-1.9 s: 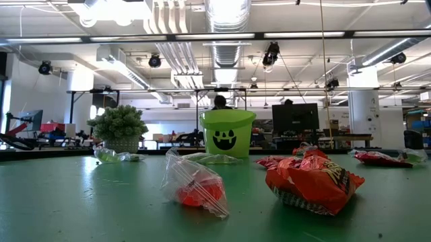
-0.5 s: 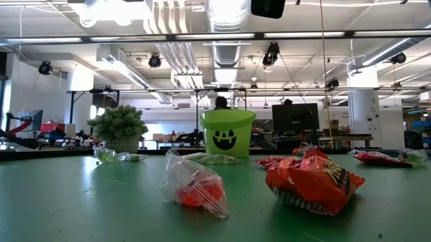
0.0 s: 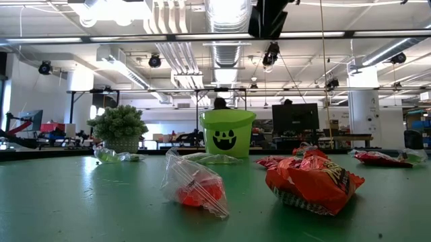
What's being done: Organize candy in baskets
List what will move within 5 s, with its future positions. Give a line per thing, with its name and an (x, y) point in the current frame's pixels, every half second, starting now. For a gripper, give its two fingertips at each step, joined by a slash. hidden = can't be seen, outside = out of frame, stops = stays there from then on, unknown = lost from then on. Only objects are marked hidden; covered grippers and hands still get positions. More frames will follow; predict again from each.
green candy in clear wrapper: (220, 159) (220, 159) (220, 159) (220, 159) (220, 159) (221, 159) (227, 153) (236, 123) (259, 82) (333, 27) (395, 1)
robot's right gripper: (268, 23)/(265, 33) (223, 39)/(221, 47) (214, 88)/(215, 91) (211, 127)/(213, 129) (218, 135)/(219, 138) (222, 150)/(223, 151) (232, 165)/(234, 165) (240, 151)/(240, 151) (265, 74)/(265, 74) (342, 22)/(342, 22) outside

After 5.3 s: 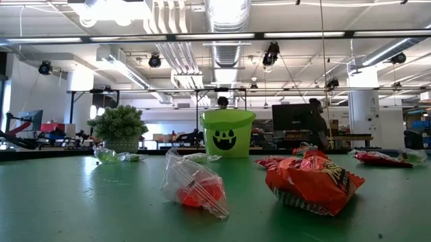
robot's right gripper: outside outside outside (332, 26)/(343, 29) (306, 58)/(315, 57) (330, 84)/(339, 81) (335, 123)/(345, 120) (348, 144)/(357, 142) (351, 149)/(361, 147) (351, 154)/(360, 153) (363, 163)/(366, 162)

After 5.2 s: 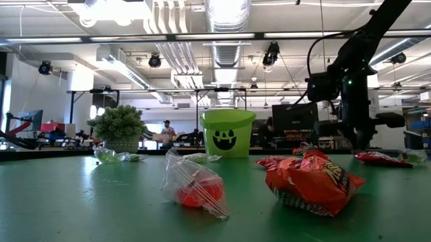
teal candy in clear wrapper: (359, 153) (348, 114) (343, 72) (355, 26) hidden hidden hidden hidden hidden hidden hidden
robot's left gripper: outside outside outside outside outside outside outside (94, 27)/(98, 25) (91, 75)/(96, 74) (97, 117)/(101, 113) (103, 146)/(105, 144)
robot's right gripper: (362, 160)/(363, 160) (350, 119)/(350, 119) (340, 68)/(340, 69) outside outside outside outside outside outside outside outside

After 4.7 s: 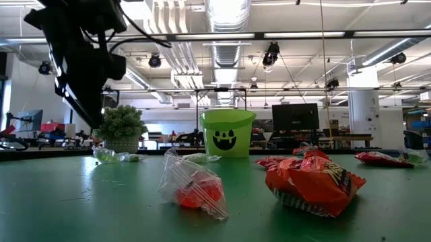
green candy in clear wrapper: (106, 155) (111, 154) (111, 153) (125, 115) (154, 53) (177, 6) hidden hidden hidden hidden hidden
robot's left gripper: (96, 129)/(99, 126) (99, 160)/(102, 159) (101, 161)/(103, 161) (101, 139)/(101, 139) (161, 35)/(161, 35) outside outside outside outside outside outside

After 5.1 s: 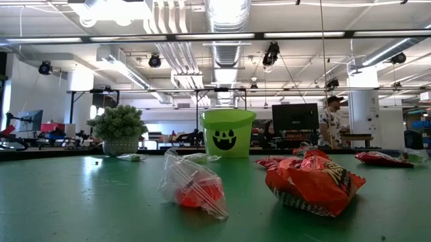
robot's left gripper: outside outside outside (134, 7)/outside (132, 18)/(123, 9) (133, 23)/(125, 14) (134, 22)/(126, 13) (168, 43)/(163, 36) (169, 74)/(168, 67) (220, 72)/(223, 59) (233, 86)/(226, 76)

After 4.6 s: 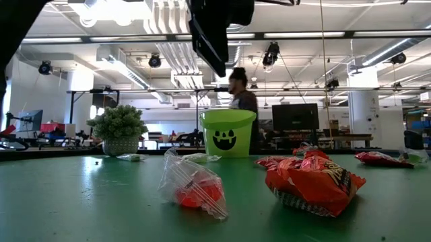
red candy packet: (277, 163) (277, 163) (277, 163) (277, 163) (277, 163) (277, 163) (285, 163) (292, 163) (290, 159) (253, 123) (201, 47)
robot's left gripper: (223, 75)/(225, 61) (234, 88)/(226, 79) (238, 96)/(250, 88) (246, 103)/(267, 94) (232, 112)/(257, 105) (252, 116)/(280, 105) (277, 162)/(310, 153) (275, 201)/(305, 198) (288, 194)/(289, 194) (244, 125)/(244, 125) (197, 55)/(197, 55)

